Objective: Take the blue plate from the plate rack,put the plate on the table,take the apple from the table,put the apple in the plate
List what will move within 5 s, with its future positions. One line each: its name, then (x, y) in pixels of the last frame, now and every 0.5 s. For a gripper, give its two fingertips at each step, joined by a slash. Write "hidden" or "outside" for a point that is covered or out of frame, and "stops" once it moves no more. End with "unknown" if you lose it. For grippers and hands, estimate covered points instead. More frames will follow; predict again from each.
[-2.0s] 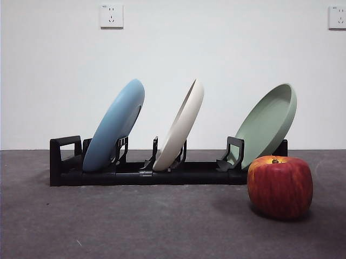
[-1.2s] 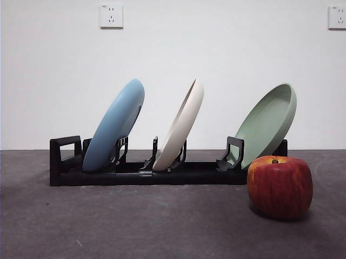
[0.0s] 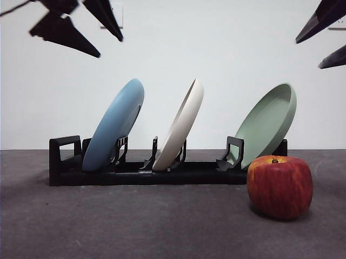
blue plate: (114, 125) (114, 125) (117, 114) (113, 39) (96, 18) (105, 122) (116, 205) (125, 213) stops
red apple: (280, 187) (280, 187) (280, 187) (280, 187) (280, 187) (280, 187) (280, 187) (280, 187) (280, 187) (281, 187) (263, 176)
left gripper: (100, 56)/(122, 40) (121, 98)/(147, 90) (137, 79)/(143, 81) (143, 23)/(148, 25) outside (151, 110)/(155, 117) (163, 186)/(175, 197) (184, 46)/(241, 57) outside outside outside
right gripper: (296, 43)/(318, 67) (296, 43)/(319, 68) (296, 43)/(319, 68) (297, 44)/(319, 68) (298, 45)/(321, 70) (299, 46)/(322, 71) (297, 45)/(323, 74) (287, 42)/(329, 88) (252, 117)/(305, 127) (244, 200)/(301, 190) (234, 189)/(282, 178)

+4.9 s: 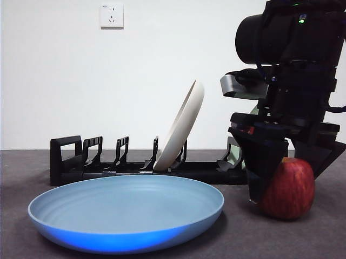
red apple: (283, 188) (187, 130) (166, 164) (147, 185) stops
right gripper: (254, 202)/(303, 189) (158, 139)/(205, 136) (132, 177)/(188, 171) (109, 142)/(166, 154) (214, 38)/(236, 45) (272, 71)/(274, 74) (289, 84)/(292, 89) (289, 84)/(292, 89) (289, 84)/(292, 89) (289, 84)/(292, 89) (314, 75)/(316, 80)

